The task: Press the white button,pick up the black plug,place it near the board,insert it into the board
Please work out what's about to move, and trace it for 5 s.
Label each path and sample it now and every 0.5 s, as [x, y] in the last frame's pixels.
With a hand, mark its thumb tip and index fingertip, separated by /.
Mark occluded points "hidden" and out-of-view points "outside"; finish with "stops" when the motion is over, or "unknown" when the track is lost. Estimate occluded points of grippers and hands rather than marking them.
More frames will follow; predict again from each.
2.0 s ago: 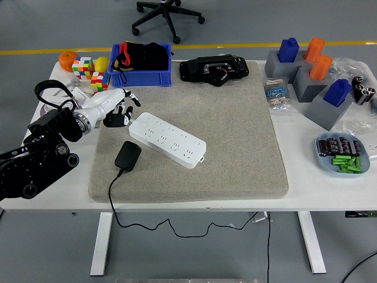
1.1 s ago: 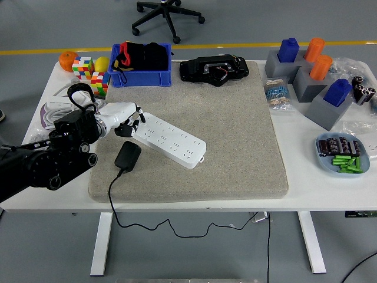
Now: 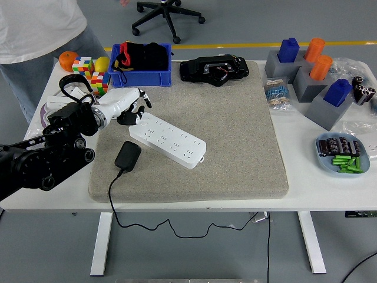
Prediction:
black plug adapter: [128, 156] [128, 156] [128, 156] [128, 156] [127, 156] [130, 150] [138, 137] [143, 131] stops
white and black robot hand: [143, 107]/[150, 107] [140, 123]/[147, 113] [150, 144]/[137, 118] [143, 160]/[131, 124] [136, 165]/[130, 132] [137, 159]/[132, 133] [145, 147]/[139, 121] [150, 142]/[144, 116] [151, 141]/[146, 116] [149, 142]/[145, 118] [152, 143]/[147, 115]
human hand on the left: outside [51, 47]/[49, 51] [63, 37]/[60, 41] [69, 40]/[66, 45] [71, 43]/[67, 47] [71, 43]/[68, 48] [71, 44]/[68, 49] stops
human hand with watch on the right: [120, 1]/[124, 6] [149, 100]/[186, 120] [146, 112]/[189, 131] [149, 114]/[190, 133] [152, 115]/[190, 133] stops

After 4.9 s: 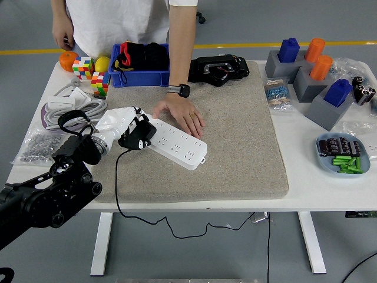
white and black robot hand: [150, 143]/[147, 119] [157, 142]/[149, 102] [161, 143]/[149, 95] [158, 155]/[146, 119] [164, 153]/[153, 122] [160, 152]/[150, 120] [157, 153]/[146, 122] [151, 144]/[134, 114] [125, 99]/[109, 73] [74, 69]/[53, 48] [31, 63]/[9, 45]
human hand on the left: [73, 45]/[70, 50] [73, 46]/[70, 50] [73, 46]/[70, 50] [74, 46]/[70, 51] [75, 47]/[70, 51] [73, 48]/[68, 52] [74, 48]/[69, 52] [71, 46]/[66, 50] [56, 37]/[54, 42] outside outside
human hand with watch on the right: [154, 118]/[190, 134] [154, 118]/[190, 134] [154, 118]/[190, 134] [154, 118]/[191, 134] [155, 118]/[191, 135] [153, 118]/[190, 135] [154, 118]/[190, 134] [153, 115]/[187, 131] [151, 100]/[174, 112] outside outside

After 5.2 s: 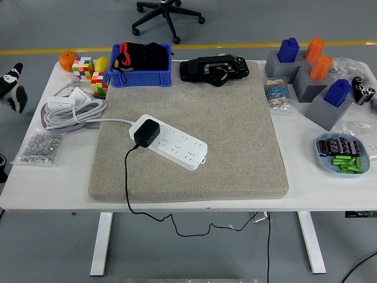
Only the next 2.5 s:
white and black robot hand: [20, 64]/[0, 47] [21, 67]/[0, 49] [22, 69]/[0, 51] [24, 71]/[0, 52] [25, 71]/[0, 54] [27, 71]/[1, 55]

